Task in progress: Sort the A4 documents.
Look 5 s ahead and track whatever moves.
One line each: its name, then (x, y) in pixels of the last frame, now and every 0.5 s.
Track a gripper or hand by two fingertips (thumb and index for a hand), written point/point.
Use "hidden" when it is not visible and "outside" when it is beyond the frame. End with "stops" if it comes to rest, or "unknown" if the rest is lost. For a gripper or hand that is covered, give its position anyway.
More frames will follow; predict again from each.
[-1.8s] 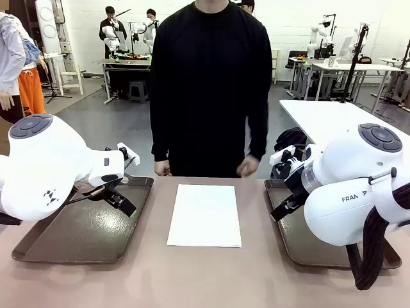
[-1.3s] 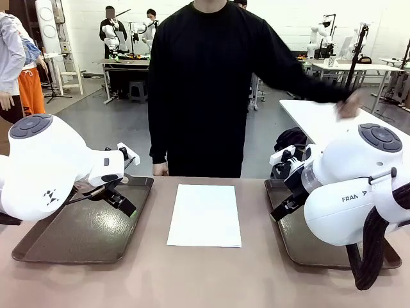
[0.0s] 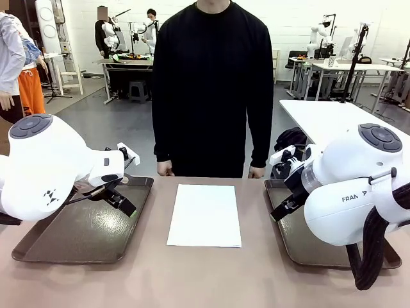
white A4 sheet: (205, 215) (205, 215) (205, 215) (205, 215) (205, 215) (205, 215) (205, 215) (205, 215) (206, 213) (202, 201) (199, 182)
hand on the left: (172, 174)/(167, 176) (171, 174)/(166, 176) (170, 174)/(165, 176) (169, 174)/(165, 176) (169, 174)/(165, 176) (170, 174)/(165, 176) (176, 169)/(173, 174) (192, 183)/(174, 189) (188, 189)/(177, 189) (176, 173)/(176, 177) (174, 161)/(173, 166)
hand on the right: (249, 176)/(254, 179) (246, 176)/(250, 179) (243, 176)/(247, 178) (240, 175)/(244, 178) (240, 175)/(244, 178) (240, 176)/(245, 178) (235, 168)/(240, 170) (229, 183)/(239, 190) (227, 188)/(239, 196) (226, 184)/(241, 192) (225, 170)/(236, 177)
robot's left gripper: (137, 210)/(116, 196) (137, 210)/(116, 196) (136, 201)/(114, 187) (114, 165)/(96, 154) (90, 165)/(74, 157) (72, 156)/(55, 150) stops
robot's right gripper: (295, 202)/(274, 216) (295, 202)/(274, 216) (299, 195)/(277, 208) (343, 162)/(322, 171) (377, 149)/(357, 159) (368, 154)/(350, 164) stops

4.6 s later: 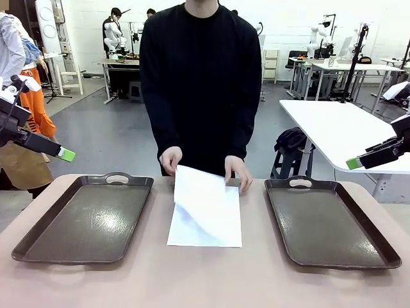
white A4 sheet: (201, 198) (198, 177) (195, 157) (193, 164) (185, 167) (187, 165) (192, 159) (196, 152) (199, 150) (204, 148) (207, 147)
hand on the left: (174, 169)/(176, 175) (175, 158)/(173, 164) (176, 148)/(169, 153) (173, 151)/(166, 154) (169, 151)/(162, 154) (172, 148)/(165, 150) (178, 144)/(170, 147) (181, 141)/(173, 143) (182, 139)/(174, 143) (185, 138)/(177, 142) (186, 138)/(179, 141)
hand on the right: (226, 182)/(241, 191) (225, 167)/(235, 173) (223, 151)/(229, 155) (266, 160)/(278, 169) (304, 171)/(326, 179) (306, 172)/(329, 180) (305, 176)/(328, 185) (302, 176)/(323, 184) stops
robot's right gripper: (368, 154)/(350, 164) (368, 154)/(350, 164) (368, 154)/(350, 164) (368, 154)/(350, 164) (368, 154)/(350, 164) (368, 154)/(350, 164) (362, 155)/(344, 164) (303, 168)/(288, 163) (262, 169)/(251, 152) (244, 162)/(238, 140) (232, 161)/(228, 138)

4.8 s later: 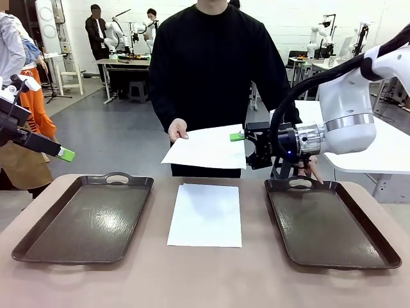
white A4 sheet: (208, 147) (205, 147) (204, 147) (206, 147) (207, 150) (210, 155) (212, 158) (211, 160) (215, 162) (276, 171) (308, 180)
hand on the left: (187, 138)/(179, 142) (185, 137)/(177, 141) (184, 137)/(176, 141) (184, 137)/(177, 141) (182, 143)/(175, 147) (176, 159)/(170, 161) (170, 171)/(166, 173) (174, 174)/(169, 176) stops
robot's right gripper: (235, 161)/(231, 138) (230, 158)/(227, 140) (223, 154)/(222, 148) (220, 151)/(220, 150) (221, 149)/(221, 149) (221, 148)/(221, 148) (221, 148)/(221, 148) (221, 148)/(221, 148) (222, 149)/(222, 149) (290, 161)/(290, 161) (316, 166)/(316, 165)

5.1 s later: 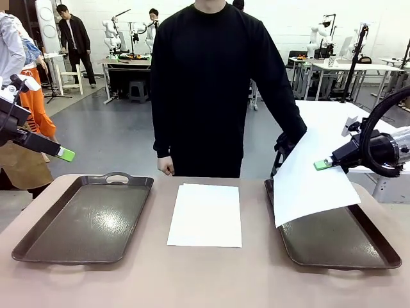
white A4 sheet: (312, 182) (312, 194) (312, 207) (314, 211) (316, 214) (320, 215) (320, 216) (321, 218) (323, 220) stops
hand on the right: (304, 172)/(325, 181) (305, 171)/(326, 180) (306, 171)/(327, 180) (307, 170)/(328, 179) (308, 170)/(329, 179) (308, 170)/(329, 179) (308, 171)/(329, 179) (309, 169)/(330, 177) (286, 162)/(301, 168) (247, 159)/(250, 164) (241, 169)/(243, 173)
robot's right gripper: (316, 168)/(316, 168) (320, 183)/(320, 182) (323, 199)/(323, 199) (326, 204)/(326, 204) (329, 210)/(329, 210) (333, 211)/(333, 211) (333, 215)/(332, 213) (342, 219)/(336, 210) (353, 224)/(341, 215) (367, 218)/(351, 209) (369, 216)/(352, 206)

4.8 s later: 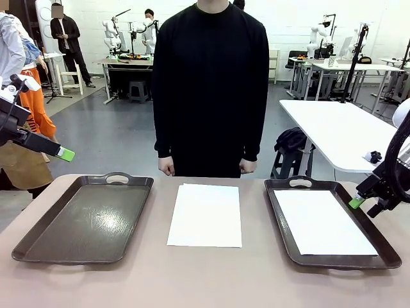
white A4 sheet: (207, 215) (207, 215) (207, 215) (207, 215) (207, 215) (207, 215) (207, 215) (207, 215) (207, 215) (205, 214) (201, 209)
hand on the left: (174, 174)/(169, 175) (173, 173)/(168, 175) (173, 174)/(168, 175) (172, 174)/(168, 175) (172, 174)/(168, 175) (173, 174)/(168, 175) (173, 174)/(168, 176) (170, 174)/(165, 176) (174, 167)/(167, 172) (184, 178)/(171, 183) (181, 187)/(173, 187)
hand on the right: (241, 169)/(243, 173) (240, 169)/(243, 173) (240, 169)/(243, 174) (240, 169)/(242, 174) (240, 169)/(242, 174) (240, 170)/(242, 174) (240, 170)/(243, 174) (241, 171)/(244, 175) (239, 159)/(244, 164) (233, 160)/(237, 166) (233, 167)/(234, 173)
robot's right gripper: (369, 216)/(352, 206) (369, 216)/(352, 206) (369, 216)/(352, 206) (369, 216)/(352, 206) (384, 178)/(376, 181) (379, 170)/(393, 178) (375, 158)/(394, 164) (360, 156)/(372, 164) stops

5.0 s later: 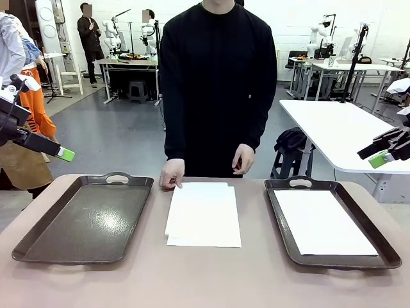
white A4 sheet: (201, 209) (194, 184) (197, 170) (199, 167) (201, 170) (194, 168) (190, 164) (192, 159) (194, 155) (196, 153) (198, 153)
hand on the left: (181, 187)/(173, 187) (174, 163)/(172, 167) (176, 152)/(172, 157) (179, 148)/(175, 153) (180, 151)/(175, 155) (173, 151)/(168, 154) (171, 147)/(166, 150) (175, 142)/(169, 145) (177, 140)/(171, 143) stops
hand on the right: (233, 167)/(234, 173) (226, 160)/(227, 176) (223, 155)/(228, 162) (224, 152)/(230, 156) (224, 151)/(231, 155) (270, 161)/(285, 168) (304, 169)/(324, 178) (308, 170)/(327, 180) (310, 170)/(329, 180) stops
robot's right gripper: (360, 157)/(371, 164) (360, 157)/(371, 164) (360, 157)/(371, 164) (360, 157)/(371, 164) (360, 157)/(371, 164) (360, 157)/(371, 164) (360, 157)/(371, 164) (360, 157)/(371, 164) (359, 159)/(370, 166) (341, 164)/(354, 162) (307, 172)/(314, 160)

